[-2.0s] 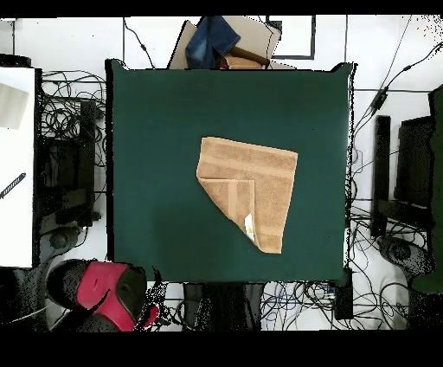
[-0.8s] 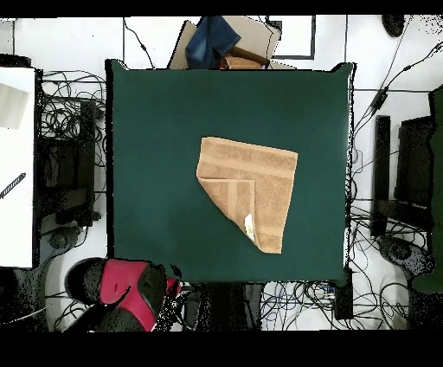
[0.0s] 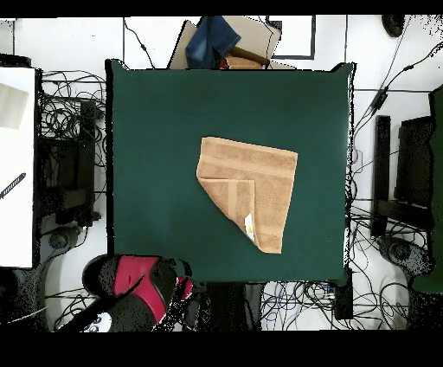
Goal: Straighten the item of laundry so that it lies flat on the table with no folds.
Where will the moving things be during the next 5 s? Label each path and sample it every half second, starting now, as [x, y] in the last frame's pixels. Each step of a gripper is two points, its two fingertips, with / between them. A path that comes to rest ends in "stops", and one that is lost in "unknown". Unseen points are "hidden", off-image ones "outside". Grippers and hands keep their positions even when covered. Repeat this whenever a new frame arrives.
gripper: [190, 280]/[200, 285] [191, 280]/[201, 285] [191, 277]/[201, 282] [189, 269]/[200, 274] [191, 263]/[201, 267] [191, 259]/[201, 263] [194, 259]/[204, 263] [192, 252]/[203, 255] [192, 250]/[203, 253] [190, 244]/[201, 247] [190, 233]/[200, 236]

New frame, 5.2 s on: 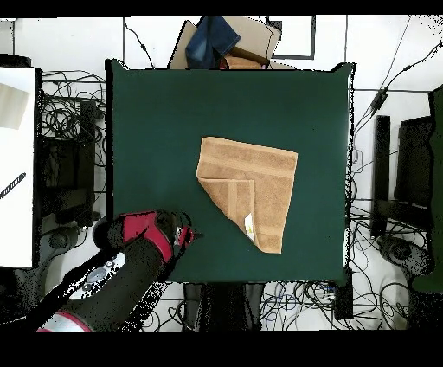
gripper: [190, 230]/[200, 233] [190, 225]/[200, 227] [187, 222]/[198, 225] [186, 221]/[196, 223] [194, 219]/[204, 222] [196, 217]/[207, 220] [201, 216]/[211, 219] [211, 217]/[221, 219] [220, 215]/[231, 216] [226, 213]/[238, 214] [226, 212]/[237, 213]

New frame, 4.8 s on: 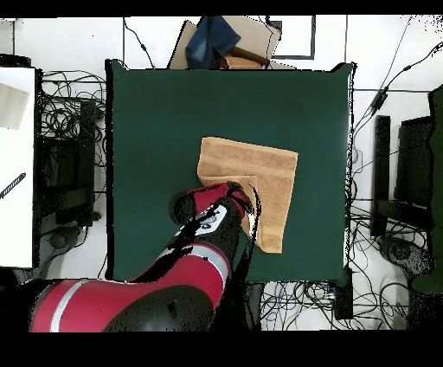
gripper: [226, 212]/[238, 213] [226, 215]/[237, 215] [221, 228]/[233, 229] [218, 233]/[229, 234] [220, 222]/[232, 223] [223, 210]/[234, 211] [225, 207]/[236, 207] [225, 204]/[236, 205] [225, 204]/[237, 204] stops

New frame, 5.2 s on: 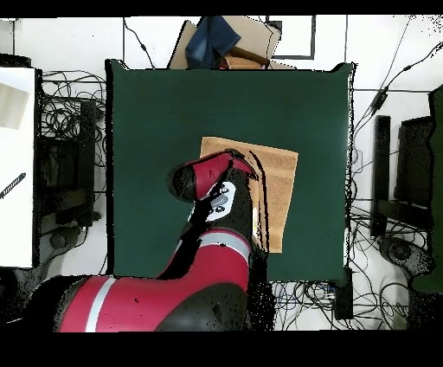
gripper: [228, 197]/[239, 196] [232, 183]/[243, 183] [227, 175]/[239, 175] [227, 177]/[239, 177] [226, 179]/[237, 178] [221, 182]/[233, 181] [221, 179]/[233, 178] [221, 177]/[233, 176] [217, 177]/[229, 176] [208, 177]/[220, 176] [208, 181]/[219, 180]

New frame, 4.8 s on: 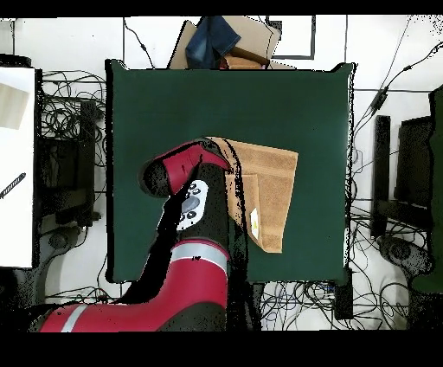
gripper: [207, 179]/[219, 177] [207, 184]/[219, 182] [206, 185]/[218, 183] [206, 178]/[218, 177] [208, 168]/[220, 166] [206, 168]/[218, 167] [204, 171]/[215, 170] [202, 172]/[213, 171] [203, 172]/[214, 170] stops

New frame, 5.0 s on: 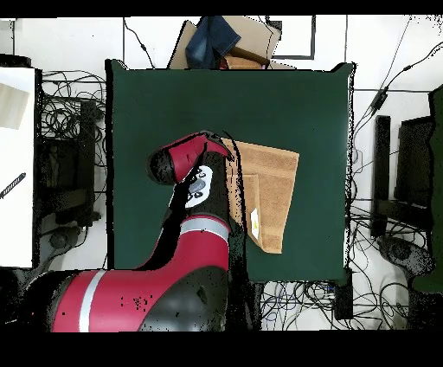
gripper: [206, 171]/[217, 169] [210, 177]/[222, 176] [213, 177]/[224, 176] [212, 175]/[224, 174] [212, 176]/[223, 175] [212, 176]/[223, 175] [217, 175]/[217, 175] [215, 175]/[215, 175] [210, 176]/[220, 175] stops

